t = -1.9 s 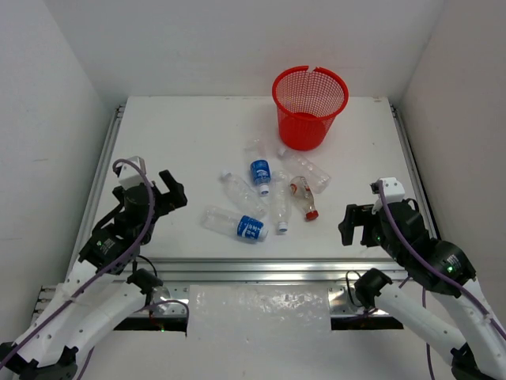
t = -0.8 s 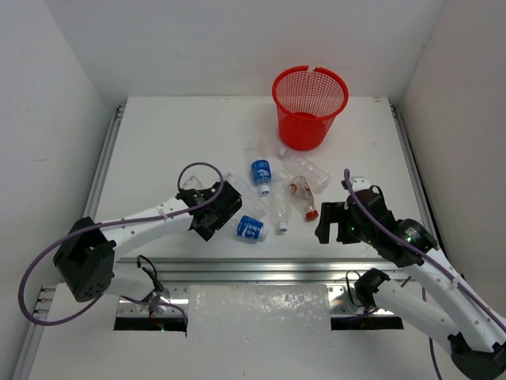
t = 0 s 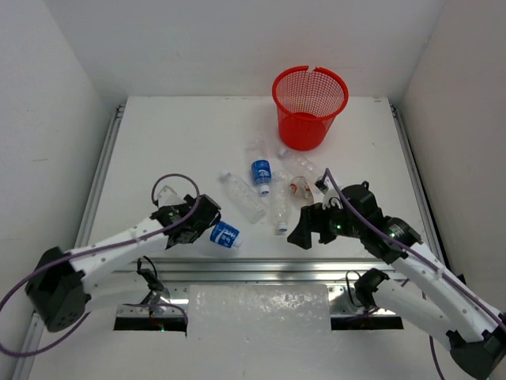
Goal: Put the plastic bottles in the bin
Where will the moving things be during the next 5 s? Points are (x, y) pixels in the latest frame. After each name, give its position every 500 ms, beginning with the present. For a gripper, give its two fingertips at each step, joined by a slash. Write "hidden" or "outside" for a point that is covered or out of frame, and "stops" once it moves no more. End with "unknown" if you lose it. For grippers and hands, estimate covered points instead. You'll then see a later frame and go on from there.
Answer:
blue-label plastic bottle: (209, 230) (243, 208) (249, 206) (261, 177) (293, 105) (302, 89) (298, 107) (296, 113) stops
clear plastic bottle: (244, 197) (244, 197) (244, 197) (244, 197) (244, 197) (244, 197) (244, 197) (244, 197) (235, 200) (241, 204) (270, 186)
robot's left gripper: (198, 227)/(207, 216) (243, 197)/(251, 195) (252, 196)/(258, 196) (233, 183)/(254, 175) (182, 188)/(208, 176) (198, 204)/(224, 196) (206, 207)/(232, 197) (235, 197)/(257, 183) (241, 204)/(244, 202) (248, 204)/(255, 204) (265, 214)/(269, 223)
robot's right gripper: (288, 239)/(308, 230) (245, 226)/(258, 216) (244, 224)/(251, 219) (250, 206)/(260, 199) (289, 95)/(305, 94) (297, 86)/(313, 83) (298, 82)/(325, 77) (289, 136)/(318, 129) (292, 174)/(317, 165) (263, 199)/(274, 190) (250, 199)/(252, 196)

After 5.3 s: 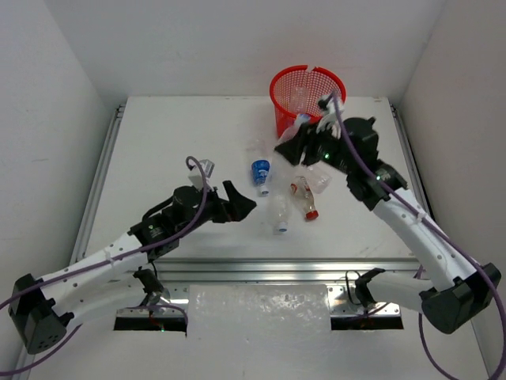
clear plastic bottle: (287, 150) (314, 106) (322, 92) (312, 112) (310, 117) stops
blue-label plastic bottle: (259, 165) (259, 165) (259, 165) (259, 165) (259, 165) (243, 169) (226, 184) (230, 193) (239, 198) (285, 115) (318, 81)
robot's left gripper: (234, 204)/(255, 204) (203, 225)/(228, 222) (208, 224)/(234, 221) (231, 184)/(255, 179) (253, 168)/(271, 165) (243, 171)/(256, 167) (212, 197)/(225, 195) (232, 203)/(239, 209) (235, 206)/(241, 212) (193, 194)/(217, 190) (196, 204)/(219, 204)
robot's right gripper: (277, 147)/(288, 144) (318, 67)/(332, 67) (315, 70)/(340, 70) (321, 79)/(349, 81) (305, 165)/(328, 165) (295, 173)/(317, 170) (275, 176)/(293, 171) (241, 180)/(255, 172) (235, 181)/(236, 180) (285, 107)/(291, 107) (327, 51)/(338, 51)

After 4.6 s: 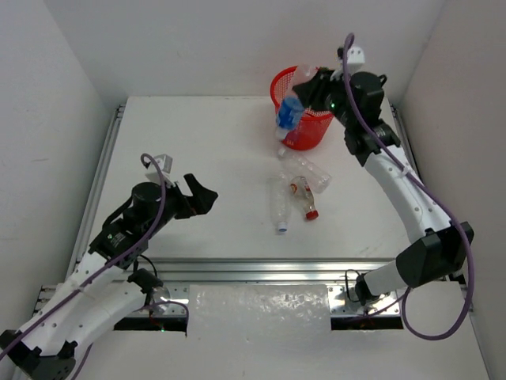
blue-label plastic bottle: (293, 101) (322, 78) (320, 100) (319, 110) stops
clear plastic bottle: (281, 201) (281, 201) (281, 201) (278, 198) (269, 194) (247, 197) (264, 176) (295, 119) (314, 78) (316, 95) (317, 100)
robot's left gripper: (192, 197)/(215, 194) (196, 205)/(219, 205) (216, 209)/(241, 209) (269, 208)/(296, 210) (264, 205)/(276, 204) (247, 210)/(256, 215) (251, 207)/(264, 224) (191, 202)/(220, 201) (186, 204)/(215, 205) stops
robot's right gripper: (296, 88)/(304, 87) (321, 56)/(342, 56) (330, 57)/(363, 60) (328, 138)/(357, 141) (318, 153)/(345, 154) (268, 180)/(280, 173) (248, 186)/(249, 185) (309, 94)/(318, 95) (314, 61)/(325, 60) (306, 98)/(329, 97) (312, 83)/(342, 82)

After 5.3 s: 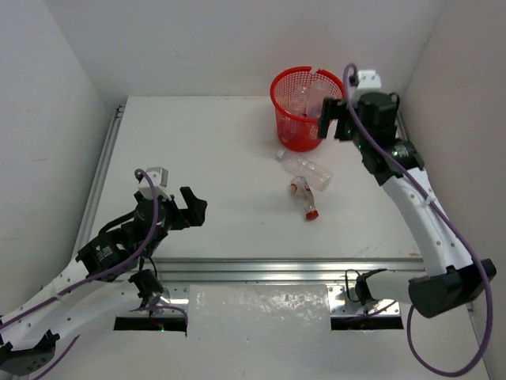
small red-capped bottle: (304, 197) (304, 197) (302, 171) (297, 101) (289, 74) (288, 97) stops
clear plastic bottle: (306, 169) (306, 169) (306, 169) (306, 169) (306, 169) (306, 169) (306, 169) (306, 169) (300, 165) (263, 124) (295, 70)
robot's right gripper: (319, 121)/(349, 120) (295, 198)/(317, 192) (284, 200)/(297, 194) (269, 107)/(284, 102) (279, 70)/(294, 66) (279, 64)/(305, 59) (283, 128)/(309, 111) (300, 176)/(319, 159) (292, 167)/(296, 162) (255, 120)/(263, 112) (285, 70)/(294, 66)

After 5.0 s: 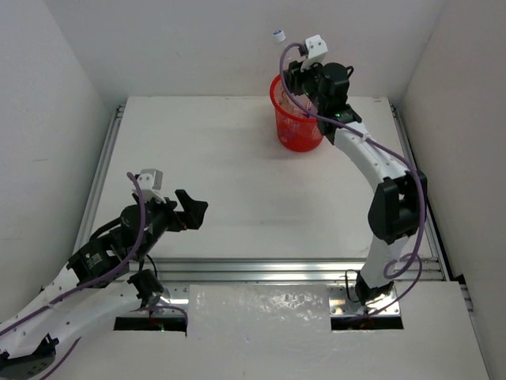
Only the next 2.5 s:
clear plastic bottle: (295, 70) (297, 73) (295, 96) stops
robot's left gripper: (179, 202)/(206, 203) (180, 203)/(208, 204) (181, 203)/(208, 204) (180, 202)/(207, 204) (156, 194)/(185, 184) (154, 196)/(183, 187)
robot's right gripper: (285, 70)/(295, 66) (289, 73)/(301, 69) (287, 80)/(313, 73) (289, 66)/(318, 59) (325, 167)/(356, 164) (342, 209)/(373, 208)

